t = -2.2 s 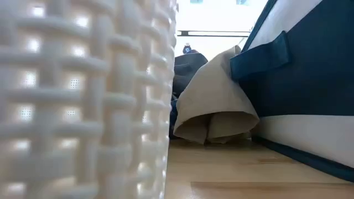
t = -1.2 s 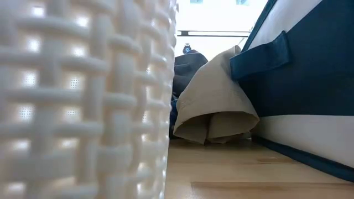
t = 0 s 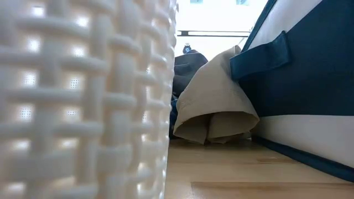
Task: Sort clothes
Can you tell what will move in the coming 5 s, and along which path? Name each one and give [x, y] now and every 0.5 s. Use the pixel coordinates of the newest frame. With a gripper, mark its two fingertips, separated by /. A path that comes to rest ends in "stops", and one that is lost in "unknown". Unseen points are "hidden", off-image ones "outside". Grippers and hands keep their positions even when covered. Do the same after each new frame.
white garment: hidden hidden hidden hidden hidden hidden hidden hidden [259, 22] [277, 13] [268, 21]
black robot gripper: outside outside outside outside outside [261, 78]/[287, 78] [266, 67]/[284, 67] [272, 57]/[281, 57] outside outside outside

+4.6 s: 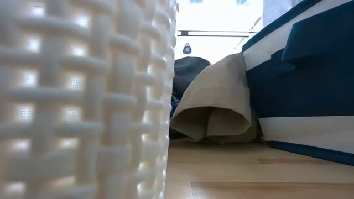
navy and white fabric bin: [307, 86] [307, 86] [307, 86] [307, 86] [307, 86] [304, 86] [296, 83] [300, 88] [304, 93] stops
white garment: [281, 11] [264, 23] [266, 24] [268, 24] [268, 24] [267, 24] [240, 18] [235, 29] [241, 38] hidden hidden

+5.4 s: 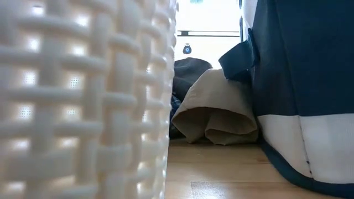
navy and white fabric bin: [304, 93] [304, 93] [304, 93] [304, 93] [304, 93] [306, 94] [306, 94] [306, 94] [309, 93] [312, 90] [290, 94]
beige trousers: [222, 107] [222, 107] [222, 107] [222, 107] [222, 107] [222, 107] [222, 107] [222, 107] [223, 106] [223, 105] [206, 104]

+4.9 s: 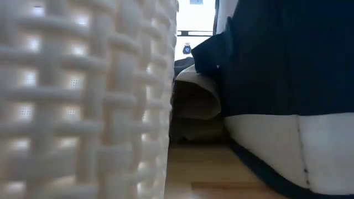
navy and white fabric bin: [289, 94] [291, 92] [293, 90] [292, 90] [290, 91] [289, 91] [289, 91] [289, 91] [289, 91] [291, 89] [293, 87]

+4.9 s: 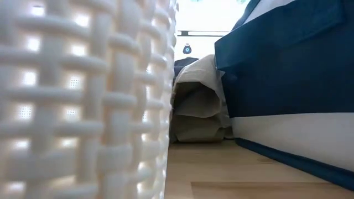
beige trousers: [205, 101] [205, 101] [205, 101] [205, 101] [212, 79] [220, 47] hidden [230, 11] [241, 9] [238, 21] [231, 28]
dark gray garment: [187, 80] [187, 80] [187, 80] [185, 83] [185, 75] [184, 73] [188, 83] stops
black robot gripper: outside outside [225, 65]/[247, 65] [219, 85]/[231, 85] [228, 60]/[233, 60] outside outside outside outside outside outside

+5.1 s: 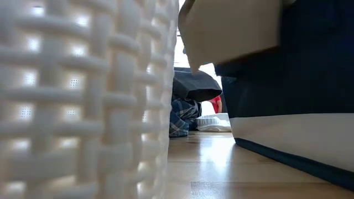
navy and white fabric bin: [293, 87] [300, 85] [300, 85] [300, 85] [300, 85] [300, 85] [300, 85] [300, 85] [300, 85] [304, 84] [303, 84]
beige trousers: [230, 29] [243, 30] [249, 33] [249, 33] [249, 33] [248, 34] [246, 29] hidden [246, 34] hidden hidden

